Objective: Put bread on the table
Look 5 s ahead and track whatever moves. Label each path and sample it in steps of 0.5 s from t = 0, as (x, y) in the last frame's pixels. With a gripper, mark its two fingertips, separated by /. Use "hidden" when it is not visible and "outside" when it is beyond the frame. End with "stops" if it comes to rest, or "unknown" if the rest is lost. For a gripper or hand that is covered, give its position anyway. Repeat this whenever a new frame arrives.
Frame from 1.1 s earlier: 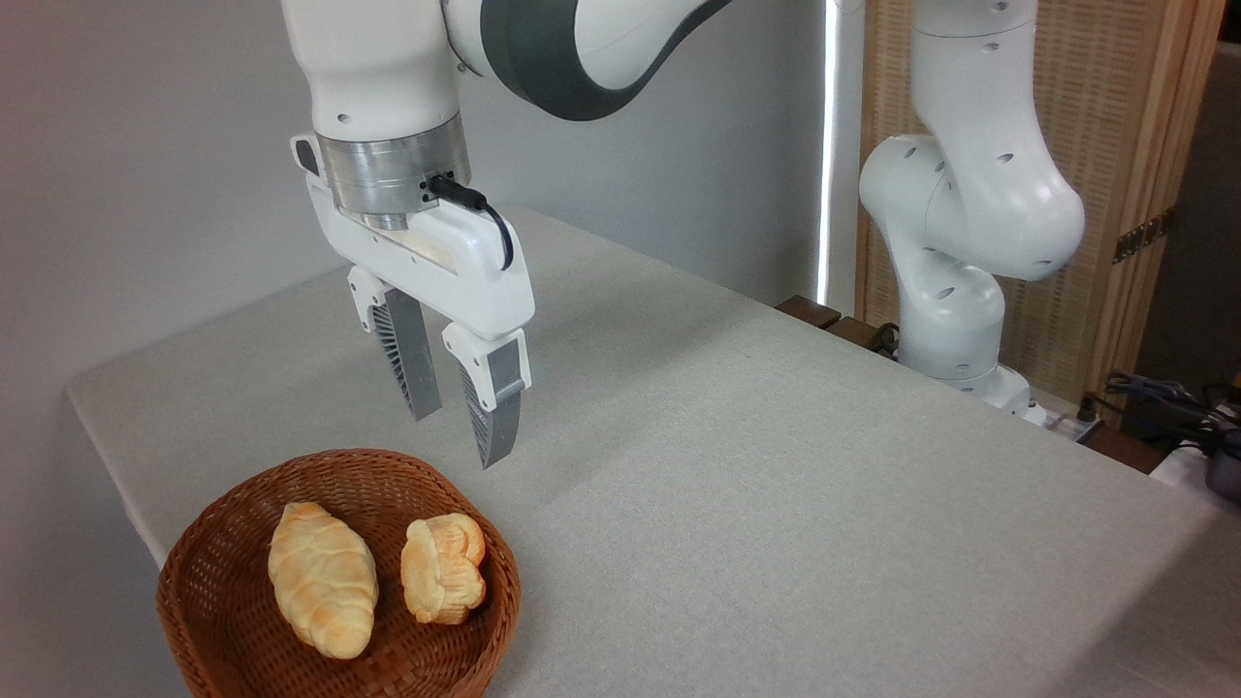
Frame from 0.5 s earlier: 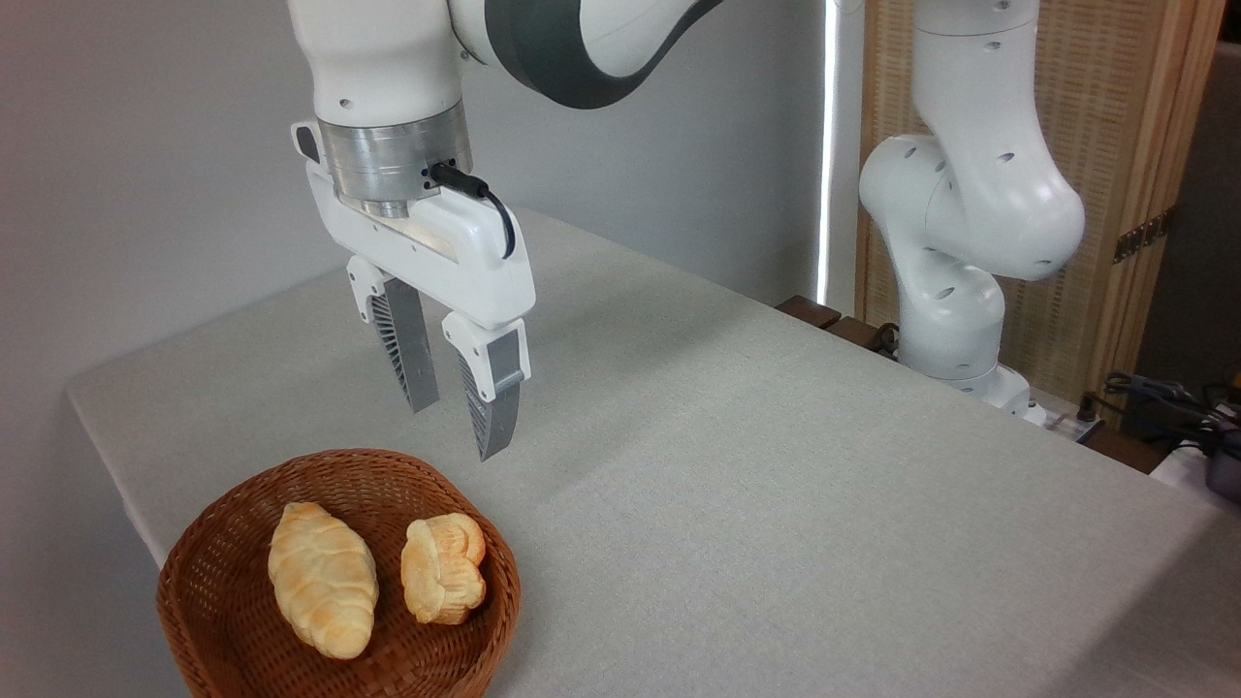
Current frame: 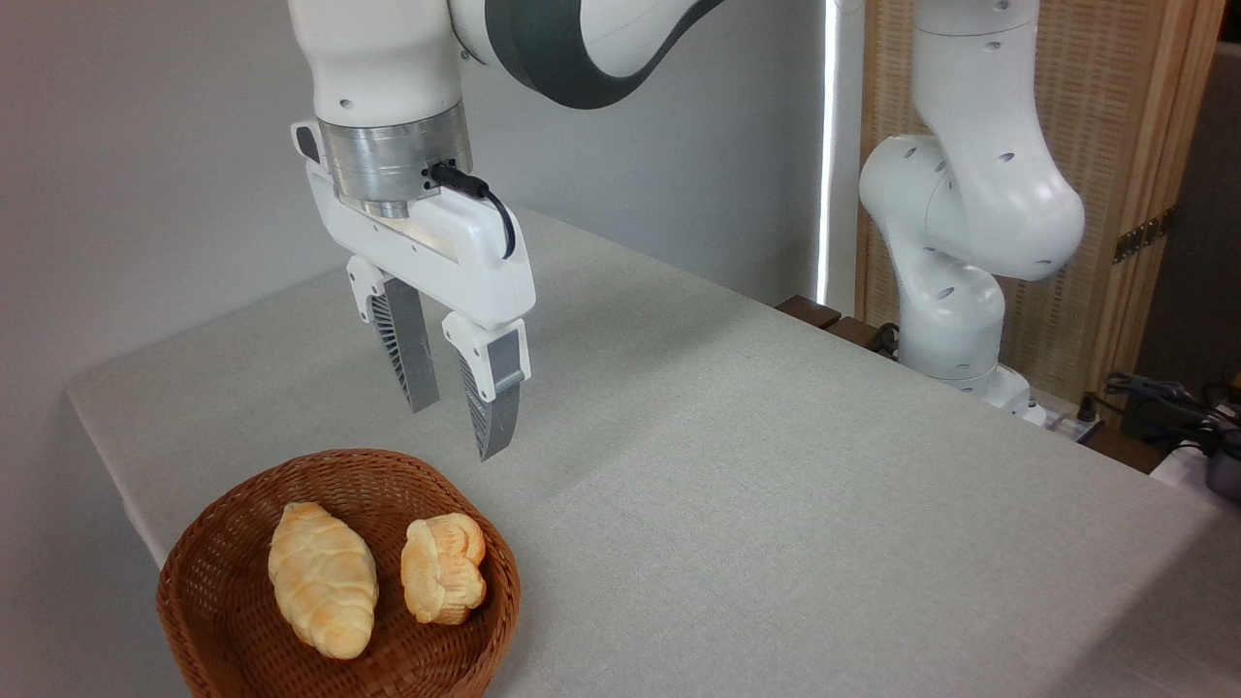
robot gripper: (425, 407)/(493, 456) (425, 407)/(493, 456) (425, 407)/(493, 456) (425, 407)/(493, 456) (425, 408)/(493, 456) (425, 409)/(493, 457) (418, 429)/(485, 479) (397, 478)/(460, 531) (400, 510)/(460, 567) (411, 536)/(468, 597) (416, 546)/(461, 596)

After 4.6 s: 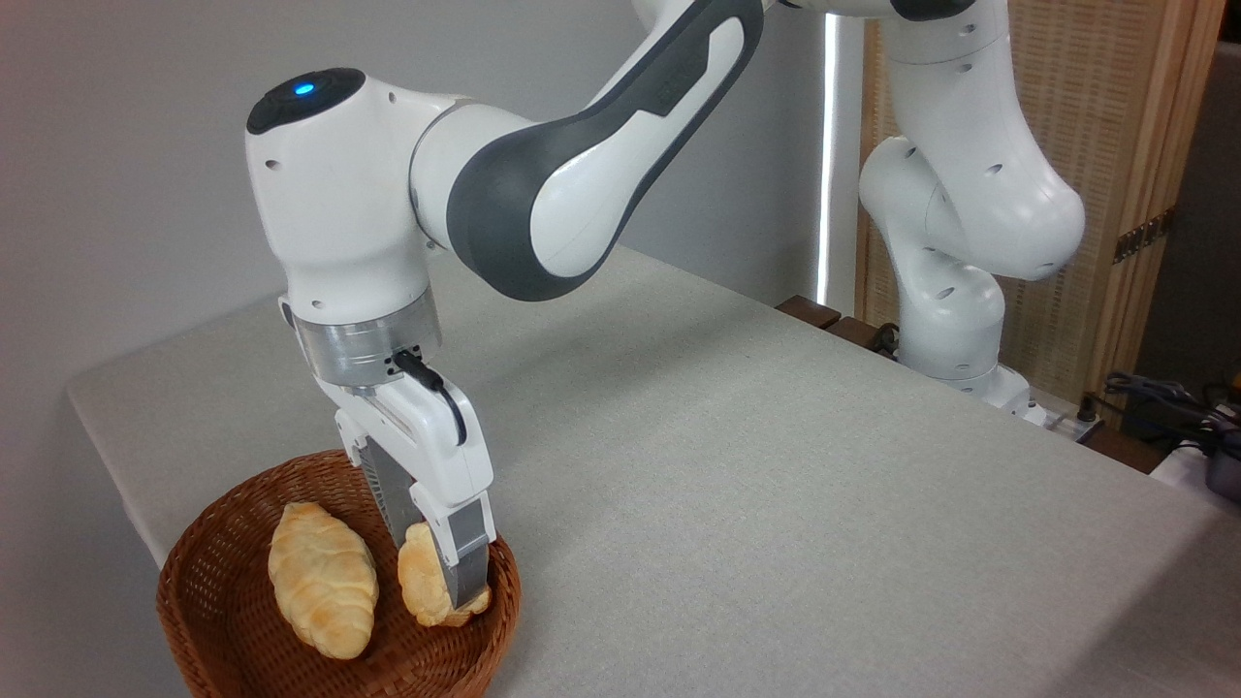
round puffy bread roll: (442, 572) (442, 571) (441, 558) (437, 527) (433, 497) (486, 463) (545, 442) (577, 462) (613, 442) stops
robot gripper: (413, 541)/(469, 603) (417, 547)/(460, 594) (417, 538)/(453, 577) (413, 506)/(450, 546) (408, 474)/(447, 514) (461, 441)/(499, 481) (515, 415)/(555, 455) (508, 413)/(561, 461) (494, 411)/(549, 461) (452, 409)/(520, 459) (421, 407)/(498, 448)

